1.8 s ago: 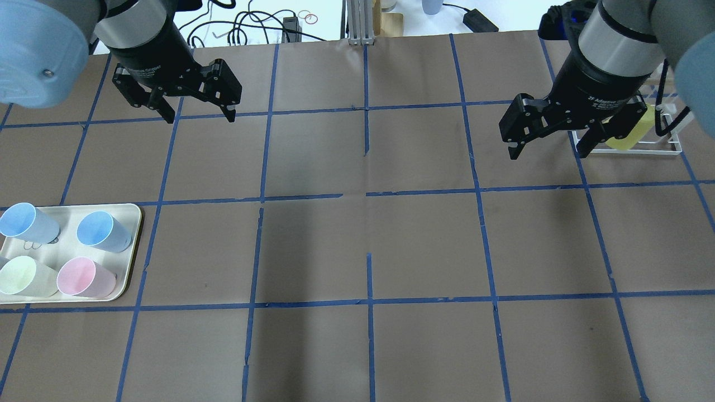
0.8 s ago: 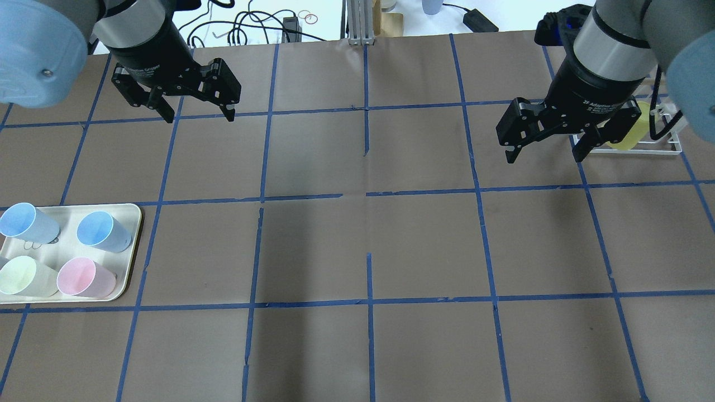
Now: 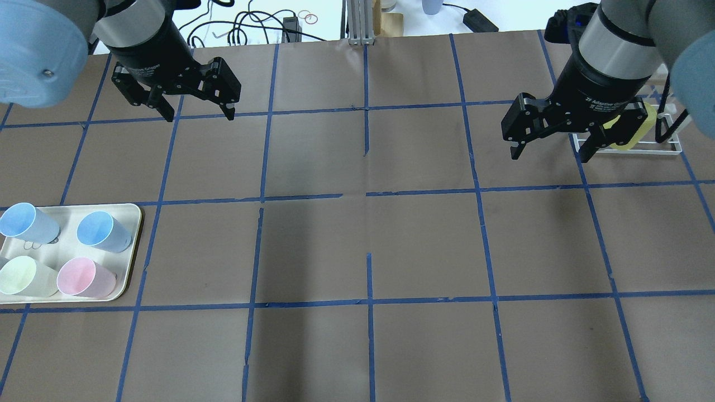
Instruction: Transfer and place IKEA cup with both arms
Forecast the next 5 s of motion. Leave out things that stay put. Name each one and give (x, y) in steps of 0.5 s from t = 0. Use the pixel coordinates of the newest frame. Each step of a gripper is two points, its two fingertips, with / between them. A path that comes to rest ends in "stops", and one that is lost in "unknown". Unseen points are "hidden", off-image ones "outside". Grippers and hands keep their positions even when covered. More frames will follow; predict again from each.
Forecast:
robot's right gripper: (516, 156)/(578, 159) (571, 134)/(633, 138) (620, 119)/(677, 116) (645, 119)/(693, 108) (641, 124)/(683, 111) (633, 130)/(673, 117) (627, 129)/(667, 117) (621, 129)/(659, 116) (622, 129)/(655, 118) (624, 128)/(651, 120) (628, 125)/(654, 116)

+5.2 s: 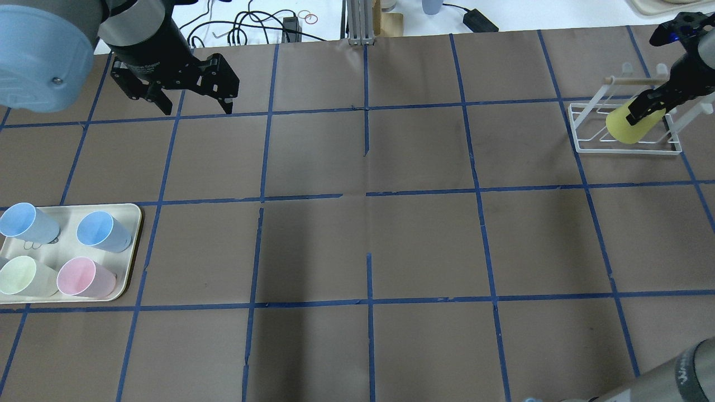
yellow cup: (635, 121) (644, 117) (663, 108) (663, 99) (609, 98) (502, 96) (394, 94) (350, 83) (333, 67) (319, 55) (317, 55)
robot's left gripper: (172, 110)/(227, 109) (172, 110)/(227, 109) (173, 110)/(228, 109) (173, 111)/(228, 110) (177, 112)/(230, 107) (175, 119)/(216, 96) (192, 120)/(217, 82) (221, 111)/(231, 63) (266, 79)/(265, 19) (268, 56)/outside (287, 60)/outside
robot's right gripper: (632, 121)/(660, 112) (644, 117)/(673, 107) (658, 110)/(690, 99) (674, 100)/(709, 87) (599, 103)/(630, 92) (455, 103)/(487, 104) (366, 90)/(395, 103) (333, 63)/(351, 92) (329, 48)/(336, 86) stops

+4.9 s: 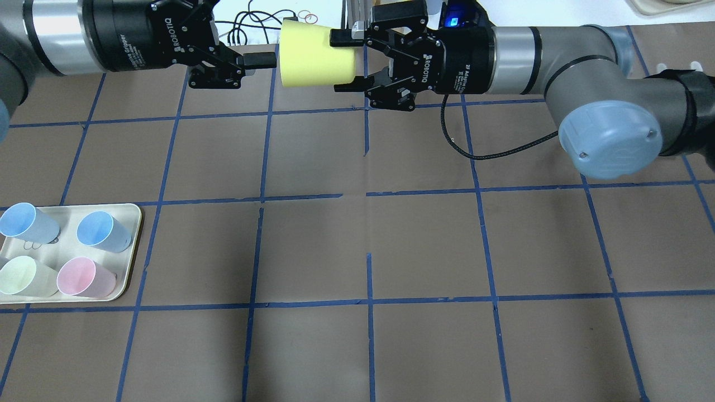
yellow cup: (317, 55) (314, 57) (314, 58) (314, 59) (314, 59) (305, 74) (251, 101) (162, 131) (74, 161) (37, 188) (52, 212)
robot's left gripper: (284, 58)/outside (299, 57)/(297, 7) (299, 44)/(298, 22) (299, 34)/(299, 32) (299, 33)/(299, 31) (297, 38)/(297, 36) (262, 92)/(262, 91) (166, 127)/(167, 127) (70, 153)/(71, 154) (37, 188)/(38, 188) (58, 206)/(59, 206)
robot's right gripper: (327, 45)/(332, 85) (325, 46)/(329, 87) (324, 46)/(329, 87) (324, 46)/(329, 87) (330, 37)/(335, 92) (346, 24)/(350, 84) (388, 10)/(388, 70) (392, 58)/(412, 108) (416, 105)/(454, 144) (448, 142)/(501, 164) (477, 147)/(534, 159)

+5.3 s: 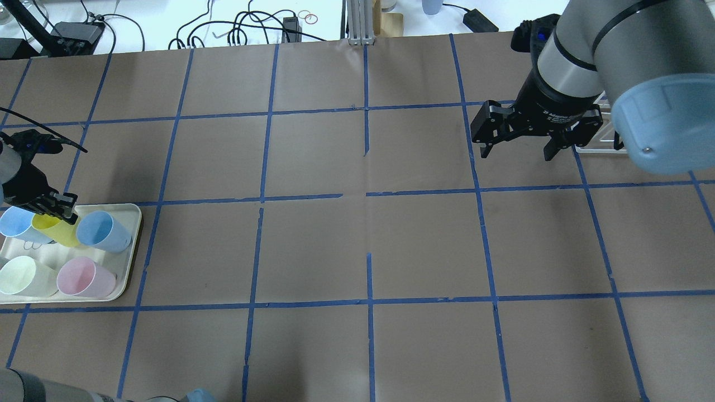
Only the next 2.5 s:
robot's left gripper: (71, 219)/(73, 219) (52, 215)/(74, 216) (17, 175)/(61, 178) (64, 136)/(116, 135) (135, 146)/(190, 143) (145, 157)/(203, 151)
robot's right gripper: (484, 155)/(542, 158) (508, 152)/(565, 158) (497, 154)/(555, 161) stops

